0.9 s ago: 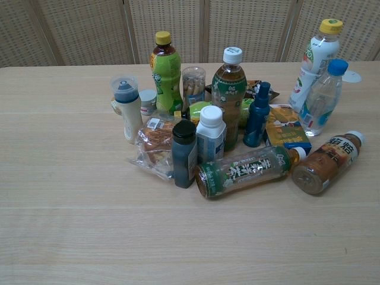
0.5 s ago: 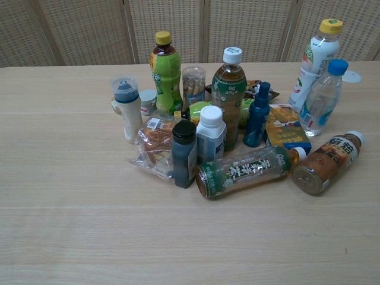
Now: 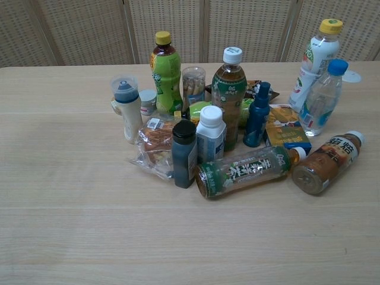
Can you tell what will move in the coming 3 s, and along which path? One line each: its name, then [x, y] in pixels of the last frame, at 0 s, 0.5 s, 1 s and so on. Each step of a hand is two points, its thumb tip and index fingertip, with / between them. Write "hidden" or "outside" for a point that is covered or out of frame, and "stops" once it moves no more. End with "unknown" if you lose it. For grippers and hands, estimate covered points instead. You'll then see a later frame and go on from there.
white bottle with blue top and clear cap: [129, 109] [129, 109] [129, 108] [122, 101] [83, 68] [60, 48] hidden
five-fingered robot hand: outside [61, 105]/[77, 55] [105, 114]/[117, 80] [135, 112]/[140, 93] [101, 67]/[99, 50] [81, 41]/[75, 25] outside

